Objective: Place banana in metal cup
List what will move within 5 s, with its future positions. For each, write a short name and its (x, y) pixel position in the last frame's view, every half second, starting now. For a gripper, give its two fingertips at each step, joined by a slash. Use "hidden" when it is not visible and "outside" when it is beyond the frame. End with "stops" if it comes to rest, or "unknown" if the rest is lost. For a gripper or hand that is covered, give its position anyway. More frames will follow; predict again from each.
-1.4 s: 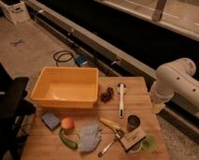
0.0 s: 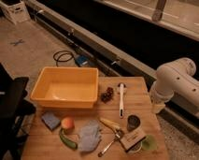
robot's right gripper: (154, 114)/(150, 95) (154, 114)/(150, 95) (151, 112)/(147, 94) (136, 113)/(131, 95) (124, 117)/(117, 100) (122, 121)/(113, 103) (116, 122)/(108, 106) (113, 126)/(105, 110) (112, 129)/(105, 113) (112, 130)/(105, 115) (111, 129)/(107, 120)

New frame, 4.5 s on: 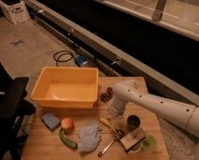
yellow banana: (111, 124) (110, 124) (111, 121) (111, 113) (122, 105) (130, 109) (136, 113) (137, 118) (135, 121) (132, 121) (133, 121)
robot's right gripper: (112, 130)/(105, 115) (111, 129)/(107, 120) (109, 122)/(109, 121) (110, 114)/(109, 112) (123, 105)/(122, 104) (132, 105)/(132, 104) (135, 112)/(135, 111) (138, 118)/(138, 116) (135, 121)/(135, 118) (134, 126)/(131, 111) (135, 131)/(130, 107)

